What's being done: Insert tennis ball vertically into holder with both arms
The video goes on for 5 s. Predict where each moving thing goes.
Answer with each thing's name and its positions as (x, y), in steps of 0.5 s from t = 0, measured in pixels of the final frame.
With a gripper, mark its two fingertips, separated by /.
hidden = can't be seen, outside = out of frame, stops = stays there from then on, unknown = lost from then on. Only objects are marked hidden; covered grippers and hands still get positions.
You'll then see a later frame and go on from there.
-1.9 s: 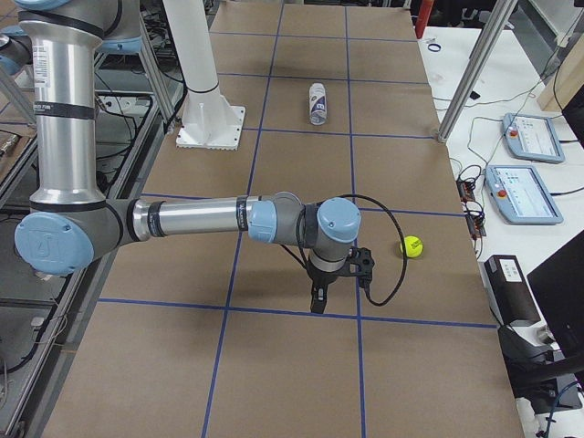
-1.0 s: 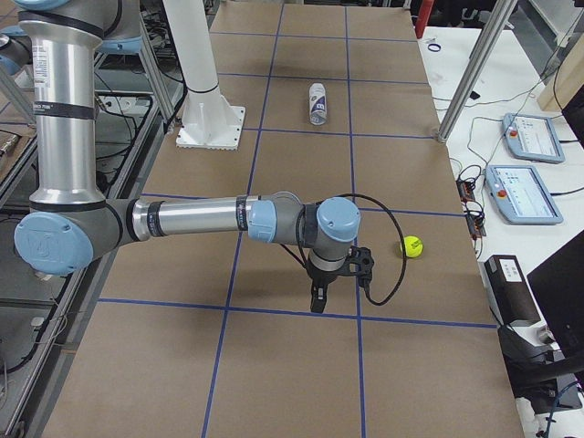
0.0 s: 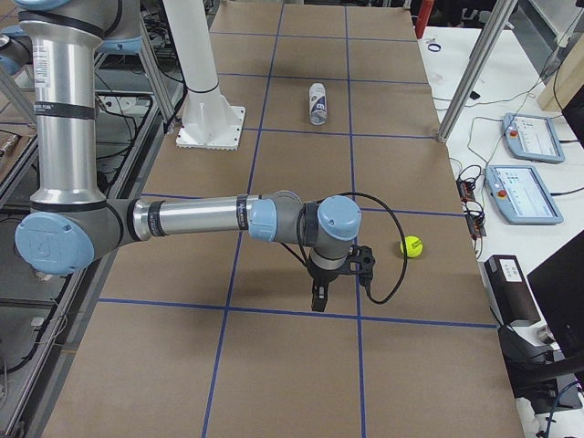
robot's left gripper: outside/(331, 1) (343, 8)/(335, 15) (351, 24)/(339, 31) (341, 56)/(323, 60) (336, 88)/(316, 92) (331, 103)/(312, 106) (332, 109)/(313, 113) (330, 112)/(310, 116) (327, 115)/(308, 119) (327, 116)/(308, 119) (331, 110)/(315, 113)

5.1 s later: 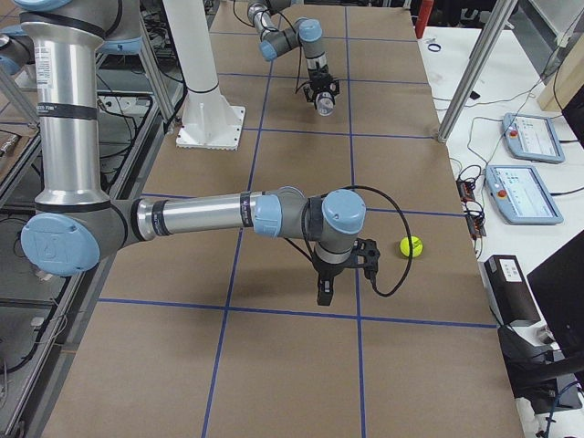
clear tennis ball can: (323, 99) (330, 95) (340, 97) (347, 101) (353, 105) (349, 107) stops
robot's left gripper: (333, 106)/(317, 110) (346, 89)/(332, 98) (361, 76)/(349, 82) (366, 81)/(356, 87) (361, 84)/(351, 89) (358, 86)/(348, 91) (356, 88)/(345, 94) (356, 84)/(343, 92) (361, 72)/(346, 80) (362, 50)/(351, 60) (345, 56)/(338, 66)
robot's right gripper: (323, 269)/(322, 300) (324, 267)/(323, 298) (324, 265)/(323, 297) (324, 264)/(324, 295) (324, 262)/(324, 293) (324, 262)/(324, 294) (324, 263)/(323, 295) (324, 263)/(323, 294) (324, 262)/(324, 293) (333, 251)/(335, 282) (336, 250)/(334, 280)

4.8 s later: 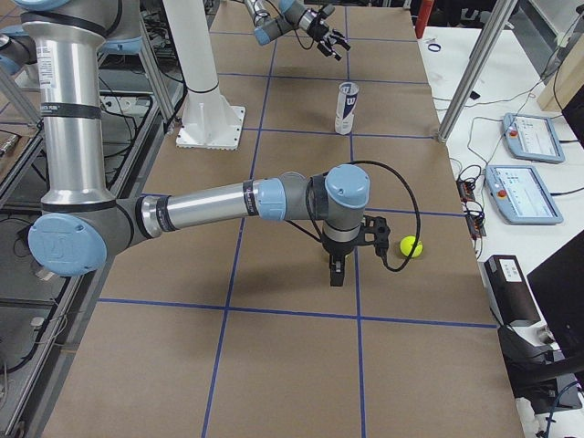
yellow tennis ball: (339, 250) (339, 250) (339, 250) (339, 250) (339, 249) (343, 243) (346, 236) (351, 227) (369, 192) (379, 163) (378, 144)
robot's left gripper: (350, 50)/(341, 60) (336, 70)/(331, 80) (334, 77)/(329, 88) (334, 77)/(329, 89) (334, 77)/(329, 88) (334, 77)/(329, 89) (334, 77)/(329, 88) (331, 79)/(326, 91) (325, 93)/(318, 105) (326, 102)/(319, 115) (332, 103)/(326, 116)
robot's right gripper: (335, 251)/(335, 282) (337, 241)/(333, 270) (343, 223)/(343, 249) (340, 227)/(344, 251) (338, 233)/(343, 256) (339, 239)/(345, 261) (340, 240)/(345, 256) (355, 220)/(357, 237) (379, 180)/(379, 198) (387, 154)/(385, 172) (387, 132)/(383, 148)

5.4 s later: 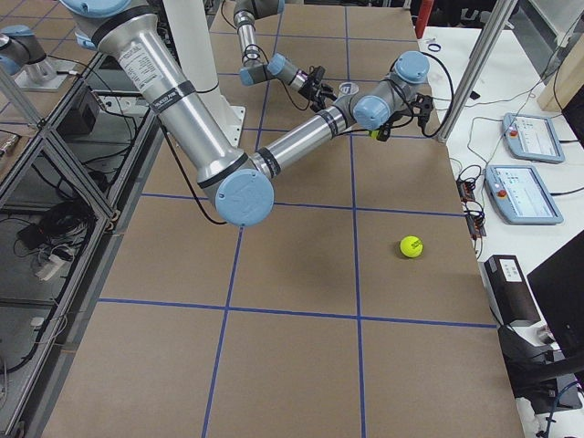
yellow tennis ball: (377, 130) (376, 125) (375, 121) (375, 115) (373, 107) (371, 99) (365, 89) (358, 78) (351, 67) (352, 70) (353, 74)
robot's left gripper: (339, 104)/(333, 117) (343, 104)/(338, 118) (344, 106)/(339, 120) (345, 109)/(340, 123) (346, 109)/(341, 123) (347, 110)/(342, 124) (348, 111)/(343, 125) stops
robot's right gripper: (383, 122)/(380, 139) (382, 120)/(379, 136) (381, 114)/(378, 130) (382, 108)/(379, 125) (379, 98)/(376, 114) (377, 92)/(373, 108) (373, 81)/(369, 97) (364, 63)/(359, 79) (356, 62)/(352, 76) (362, 67)/(358, 81) (362, 73)/(358, 87)

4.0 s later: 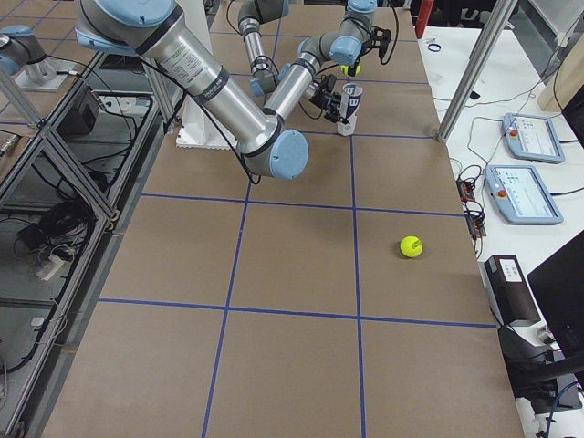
yellow tennis ball: (350, 67) (352, 71) (353, 74) (355, 78) (355, 83) (351, 109) (349, 124) hidden (351, 121) stops
robot's right gripper: (356, 62)/(352, 76) (362, 67)/(358, 81) (362, 73)/(358, 87) (360, 74)/(357, 88) (361, 75)/(358, 89) (365, 72)/(360, 91) (390, 109)/(390, 129) (407, 185)/(416, 205) (406, 223)/(418, 244) (405, 231)/(416, 251) (405, 236)/(417, 255)

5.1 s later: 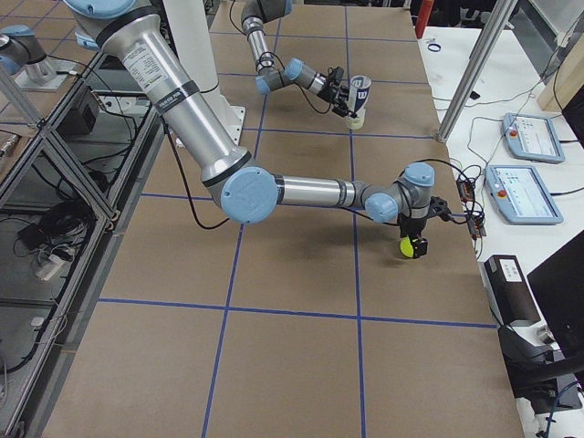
yellow tennis ball: (412, 246) (416, 219) (420, 191) (410, 153) (386, 107) (367, 74) (364, 76) (360, 78) (356, 81) (355, 88) (354, 95)
robot's right gripper: (404, 238)/(416, 257) (406, 241)/(415, 255) (417, 208)/(424, 222) (406, 115)/(407, 130) (377, 67)/(375, 82) (366, 70)/(364, 84) (361, 71)/(359, 85) (356, 72)/(354, 86) (353, 76)/(352, 89) (353, 77)/(352, 90) (355, 71)/(352, 90)

